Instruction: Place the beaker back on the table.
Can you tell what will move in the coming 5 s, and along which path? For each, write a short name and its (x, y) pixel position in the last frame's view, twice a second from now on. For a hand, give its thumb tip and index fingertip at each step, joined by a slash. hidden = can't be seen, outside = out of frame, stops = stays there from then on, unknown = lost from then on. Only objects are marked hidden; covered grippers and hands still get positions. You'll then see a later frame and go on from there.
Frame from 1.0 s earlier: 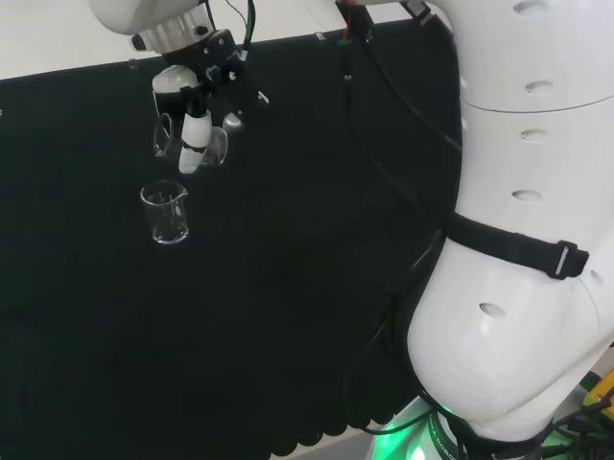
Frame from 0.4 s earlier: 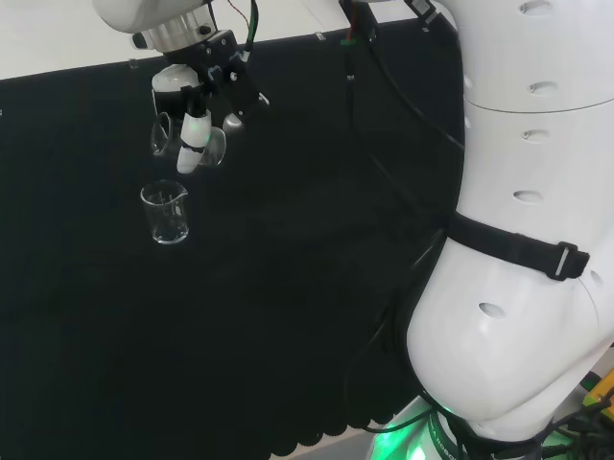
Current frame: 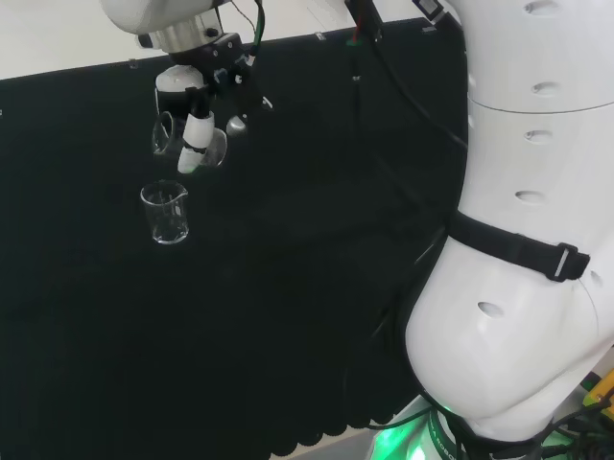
clear glass beaker: (190, 140) (196, 135) (205, 135) (217, 140) (225, 147) (227, 155) (225, 164) (223, 173) (220, 179) (220, 183) (222, 184)
white and black robot hand: (184, 171)/(174, 132) (188, 164)/(177, 125) (197, 161)/(184, 123) (205, 164)/(197, 125) (211, 169)/(205, 130) (212, 175)/(209, 138) (209, 182)/(209, 147) (206, 188)/(208, 155) (203, 194)/(206, 162) (204, 198)/(206, 166) (206, 199)/(208, 167)

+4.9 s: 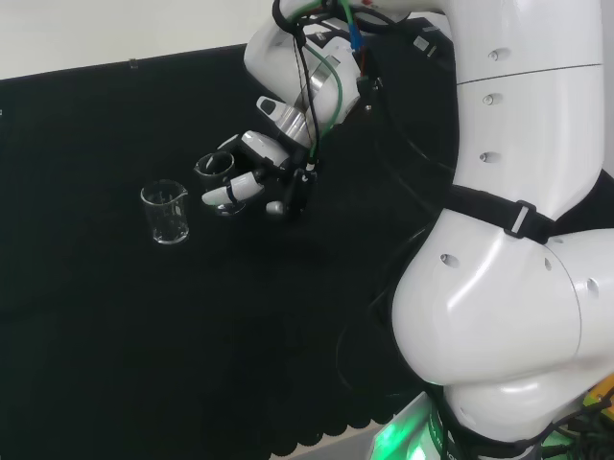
clear glass beaker: (222, 184) (224, 186) (222, 187) (222, 189) (224, 189) (225, 190) (228, 191) (235, 189) stops
white and black robot hand: (205, 198)/(207, 167) (207, 202)/(209, 170) (206, 202)/(206, 171) (208, 205)/(206, 173) (210, 206)/(208, 174) (211, 206)/(210, 174) (215, 206)/(215, 175) (222, 202)/(213, 165) (222, 201)/(212, 161) (226, 196)/(216, 155) (231, 192)/(222, 150)

